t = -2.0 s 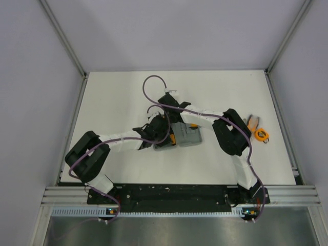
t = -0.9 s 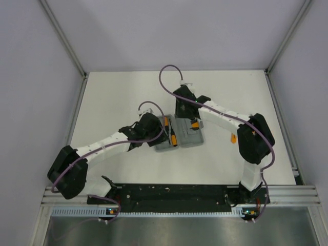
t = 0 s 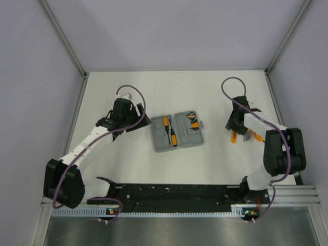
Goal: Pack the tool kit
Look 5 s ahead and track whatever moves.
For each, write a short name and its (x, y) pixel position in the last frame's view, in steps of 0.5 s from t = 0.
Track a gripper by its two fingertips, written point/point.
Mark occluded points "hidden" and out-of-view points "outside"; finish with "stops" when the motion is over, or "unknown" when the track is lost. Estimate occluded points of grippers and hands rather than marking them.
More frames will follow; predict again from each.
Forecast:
orange utility knife: (235, 131) (233, 129) (216, 120) (186, 124) (181, 130) stops
robot's left gripper: (138, 126)/(150, 121) (140, 126)/(151, 122) (141, 127)/(152, 123) (142, 128)/(153, 123) (142, 128)/(154, 124) (143, 129)/(154, 125) (143, 129)/(154, 125) (143, 130)/(154, 126) (146, 130)/(156, 126) (160, 122)/(165, 119) (160, 124)/(165, 122)
robot's right gripper: (231, 130)/(238, 133) (232, 130)/(233, 131) (215, 123)/(217, 123) (185, 128)/(187, 128) (181, 132)/(182, 132) (181, 131)/(182, 131) (181, 131)/(182, 131) (180, 132)/(184, 132) (181, 132)/(185, 132) (180, 130)/(181, 129) (180, 129)/(180, 129)

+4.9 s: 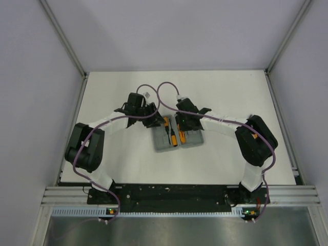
robot's left gripper: (161, 124)/(166, 122) (158, 126)/(164, 124) (158, 128)/(164, 125) (156, 120)/(163, 116) (144, 127)/(152, 122) (143, 130)/(150, 126) (143, 130)/(150, 126) (142, 131)/(149, 127) (140, 132)/(148, 128) (139, 128)/(151, 123) (139, 130)/(150, 126)
robot's right gripper: (180, 129)/(180, 129) (178, 129)/(178, 129) (177, 128)/(177, 128) (179, 116)/(181, 116) (178, 129)/(179, 129) (177, 128)/(177, 128) (176, 127)/(176, 127) (176, 124)/(176, 124) (192, 113)/(198, 114) (237, 117)/(252, 125) (250, 114)/(264, 123)

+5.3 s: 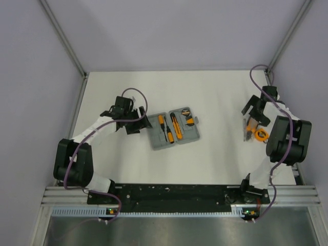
orange-handled pliers: (251, 128) (251, 128) (251, 128) (251, 128) (250, 128) (250, 128) (250, 128) (249, 127) (246, 126) (215, 125) (167, 125)
thin clear tester screwdriver: (244, 129) (244, 129) (244, 130) (243, 129) (242, 128) (242, 128) (242, 128) (242, 128) (240, 127) stops
robot's left gripper: (140, 131)/(151, 127) (141, 131)/(152, 126) (142, 131)/(152, 126) (142, 131)/(152, 126) (142, 132)/(152, 127) (143, 132)/(153, 127) (144, 132)/(154, 127) (144, 132)/(154, 128) (144, 132)/(154, 127) (141, 133)/(151, 128) (133, 134)/(140, 128)
robot's right gripper: (245, 115)/(259, 123) (248, 120)/(259, 126) (250, 116)/(262, 123) (244, 121)/(250, 123) (244, 122)/(248, 124) (242, 121)/(250, 125) (246, 122)/(249, 123) (246, 123)/(248, 124) (246, 123)/(246, 123) (218, 105)/(218, 105) (160, 117)/(160, 117)

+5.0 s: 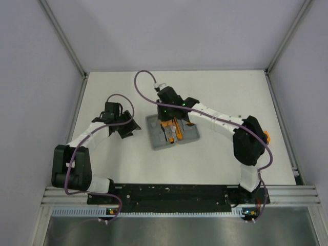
orange-handled pliers: (167, 125) (158, 131) stops
robot's left gripper: (133, 134)/(140, 128) (133, 134)/(138, 128) (133, 133)/(138, 127) (133, 134)/(139, 128) (136, 133)/(141, 127) (142, 133)/(148, 126) (146, 131)/(151, 125) (149, 129)/(152, 126) stops
robot's right gripper: (161, 117)/(161, 117) (152, 127)/(152, 127) (152, 129)/(152, 129) (150, 128)/(153, 127) (149, 123)/(153, 122) (157, 119)/(159, 118) (157, 124)/(158, 123) (157, 125)/(157, 125) (156, 127)/(156, 127) (158, 123)/(160, 122) (159, 127)/(161, 126)

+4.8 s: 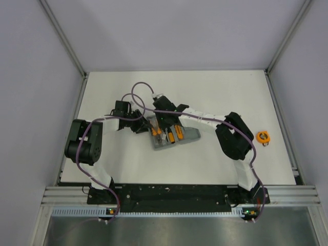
robot's right gripper: (160, 126)/(161, 125) (159, 127)/(159, 127) (159, 128)/(159, 127) (159, 128)/(159, 127) (154, 136)/(156, 135) (156, 130)/(160, 129) (159, 135)/(166, 132) (157, 138)/(160, 137) (157, 137)/(160, 136) (160, 132)/(166, 130) (160, 138)/(165, 136)

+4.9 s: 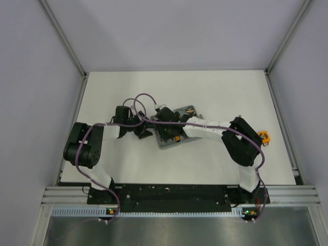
robot's left gripper: (153, 133)/(158, 126) (154, 132)/(159, 126) (153, 128)/(156, 125) (154, 125)/(155, 124) (153, 126)/(156, 124) (149, 127)/(156, 121) (141, 121)/(147, 115) (140, 125)/(146, 119) (140, 126)/(146, 120) (141, 127)/(146, 121) (148, 124)/(153, 120)
robot's right gripper: (160, 138)/(166, 136) (159, 138)/(163, 137) (162, 129)/(166, 128) (163, 126)/(166, 125) (165, 125)/(167, 124) (162, 121)/(166, 119) (156, 118)/(158, 118) (157, 121)/(158, 121) (157, 122)/(157, 122) (156, 122)/(156, 122) (161, 121)/(163, 120)

